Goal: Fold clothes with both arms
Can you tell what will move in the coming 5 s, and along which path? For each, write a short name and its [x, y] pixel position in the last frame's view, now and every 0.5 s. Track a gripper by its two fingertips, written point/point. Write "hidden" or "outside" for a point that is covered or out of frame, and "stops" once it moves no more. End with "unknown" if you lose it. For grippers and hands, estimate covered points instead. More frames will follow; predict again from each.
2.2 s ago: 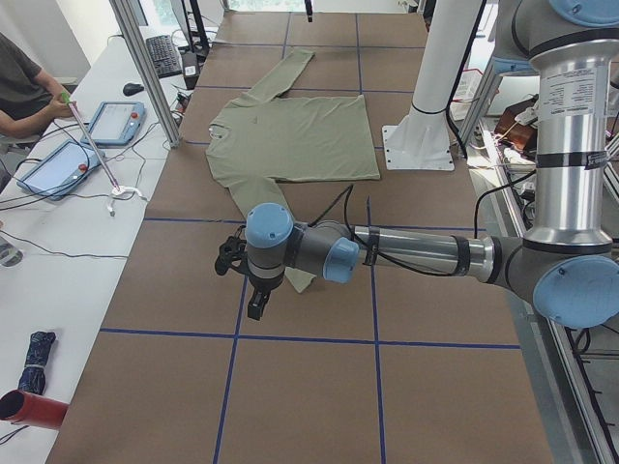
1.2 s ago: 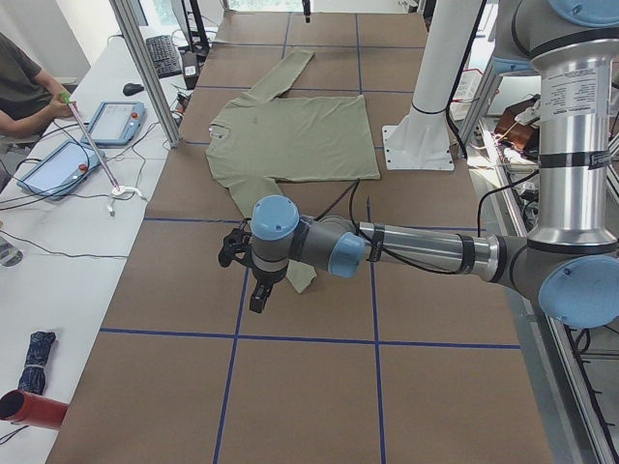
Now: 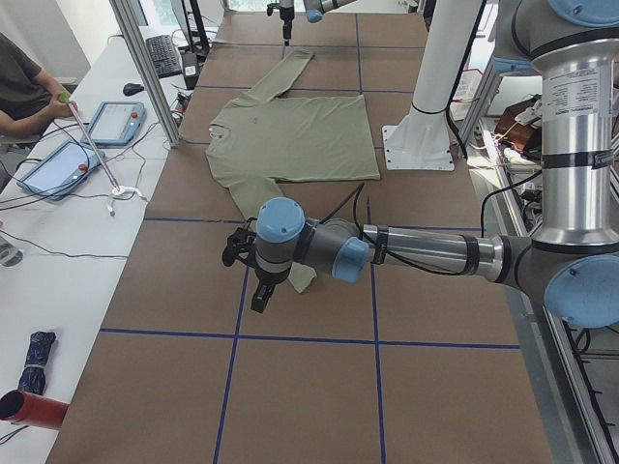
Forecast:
robot's left gripper: [261, 306]/[275, 275] [259, 305]/[274, 274] [258, 303]/[273, 273] [257, 304]/[273, 274] [257, 302]/[273, 272] [259, 298]/[274, 268] [260, 295]/[276, 265] [260, 294]/[276, 264] [261, 298]/[277, 268] [272, 301]/[281, 270] [287, 301]/[290, 271]
robot's right gripper: [287, 46]/[290, 40] [293, 49]/[296, 43] [295, 51]/[298, 45] [296, 51]/[298, 48] [296, 47]/[296, 47] [291, 49]/[291, 48] [268, 87]/[268, 87] [256, 131]/[256, 131] [258, 156]/[261, 155] [255, 145]/[266, 142] [257, 105]/[268, 104]

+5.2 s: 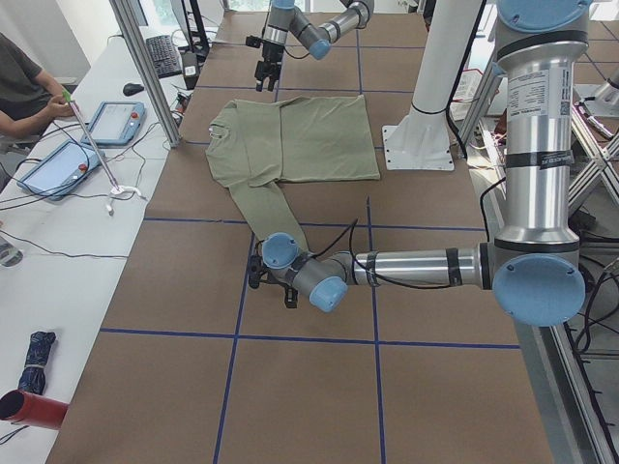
olive green long-sleeve shirt: [288, 154] [288, 154] [288, 154] [288, 153] [288, 152] [288, 148] [289, 143] [290, 140] stops
robot's left gripper: [293, 300]/[295, 272] [301, 298]/[302, 275] [298, 296]/[299, 277] [298, 287]/[298, 285] [300, 251]/[300, 250] [274, 167]/[274, 166] [259, 99]/[259, 98] [268, 77]/[268, 77] [273, 84]/[270, 70] [281, 92]/[277, 72] [293, 112]/[290, 92]
robot's right gripper: [259, 92]/[269, 91] [262, 84]/[272, 84] [263, 83]/[273, 83] [263, 83]/[273, 83] [264, 78]/[274, 78] [265, 61]/[272, 59] [268, 40]/[273, 36] [270, 31]/[274, 27] [271, 31]/[275, 28] [279, 51]/[284, 48] [317, 90]/[323, 85]

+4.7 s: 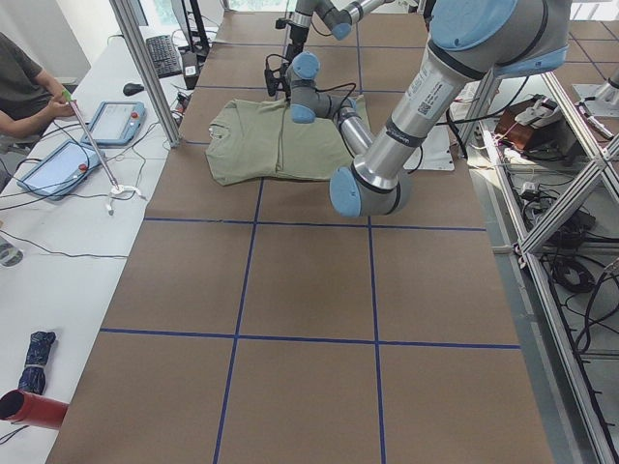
robot's left gripper: [285, 100]/[281, 80] [295, 117]/[293, 97] [298, 122]/[295, 102] [299, 123]/[295, 102] [299, 122]/[295, 102] [299, 123]/[295, 102] [313, 139]/[307, 120] [359, 166]/[352, 150] [372, 178]/[365, 164] [375, 181]/[369, 168] [373, 177]/[372, 176]
robot's right gripper: [286, 67]/[293, 63] [332, 98]/[338, 92] [352, 104]/[359, 96] [356, 100]/[363, 93] [358, 99]/[364, 93] [362, 97]/[363, 97] [365, 94]/[366, 94] stops

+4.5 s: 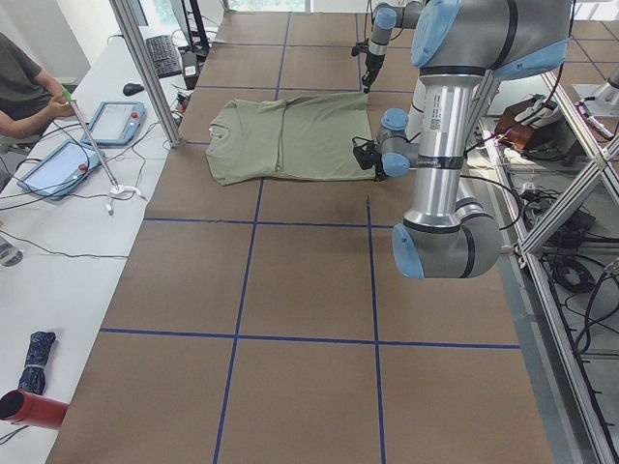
olive green long-sleeve shirt: [292, 139] [293, 138] [294, 136] [294, 136] [295, 137] [292, 138] [284, 139] [278, 139] stops
robot's left gripper: [375, 181]/[369, 168] [373, 177]/[373, 177] [377, 165]/[376, 164] [385, 161]/[384, 160] [387, 146]/[386, 146] [337, 136]/[337, 136] [287, 146]/[287, 146] [257, 165]/[256, 165] [245, 171]/[245, 171] [239, 173]/[239, 173] [238, 177]/[237, 173]
robot's right gripper: [366, 92]/[366, 92] [366, 92]/[366, 92] [369, 88]/[369, 88] [383, 81]/[383, 81] [384, 74]/[384, 74] [349, 73]/[349, 73] [302, 78]/[303, 78] [273, 80]/[273, 79] [260, 89]/[260, 89] stops

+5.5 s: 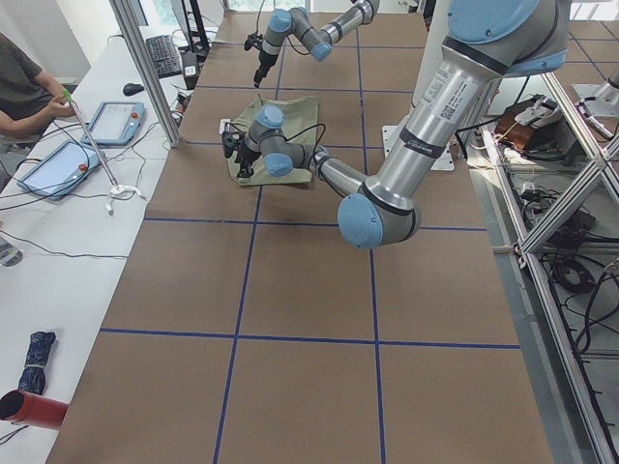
olive green long-sleeve shirt: [275, 141] [275, 141] [275, 141] [275, 141] [275, 141] [275, 141] [280, 139] [302, 131] [325, 125] [349, 118] [350, 118]
robot's left gripper: [240, 176]/[238, 162] [246, 170]/[244, 156] [247, 172]/[245, 158] [247, 172]/[245, 158] [246, 172]/[245, 158] [246, 172]/[245, 158] [246, 170]/[245, 156] [252, 160]/[251, 146] [272, 149]/[270, 134] [285, 146]/[281, 132] [310, 153]/[304, 138]
robot's right gripper: [258, 85]/[266, 76] [291, 83]/[302, 77] [308, 96]/[320, 91] [310, 101]/[321, 95] [310, 101]/[319, 97] [314, 99]/[316, 98] [320, 93]/[320, 93] [355, 92]/[355, 92] [393, 89]/[394, 88] [414, 87]/[415, 86] [395, 85]/[402, 76]

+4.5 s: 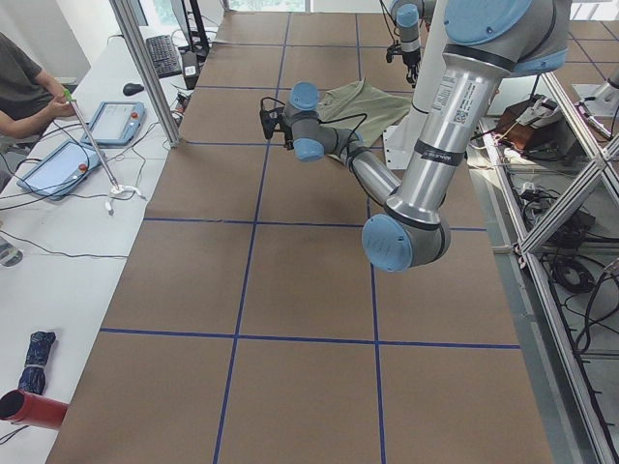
olive green long-sleeve shirt: [350, 118] [350, 118] [350, 118] [350, 118] [350, 118] [349, 118] [349, 118] [338, 122] [313, 133] [289, 144] [287, 145]
robot's left gripper: [286, 146]/[282, 132] [311, 154]/[305, 138] [327, 168]/[318, 154] [344, 172]/[335, 159] [354, 171]/[346, 158] [351, 170]/[344, 158] [347, 167]/[344, 162] [312, 157]/[312, 156] [235, 152]/[235, 152] [219, 147]/[218, 142] [248, 151]/[245, 135]
robot's right gripper: [415, 87]/[415, 85] [392, 84]/[399, 76] [340, 76]/[349, 71] [315, 72]/[324, 67] [313, 73]/[322, 68] [313, 75]/[322, 69] [313, 75]/[322, 70] [313, 75]/[322, 69] [313, 75]/[322, 69] [312, 82]/[321, 77] [320, 104]/[327, 96]

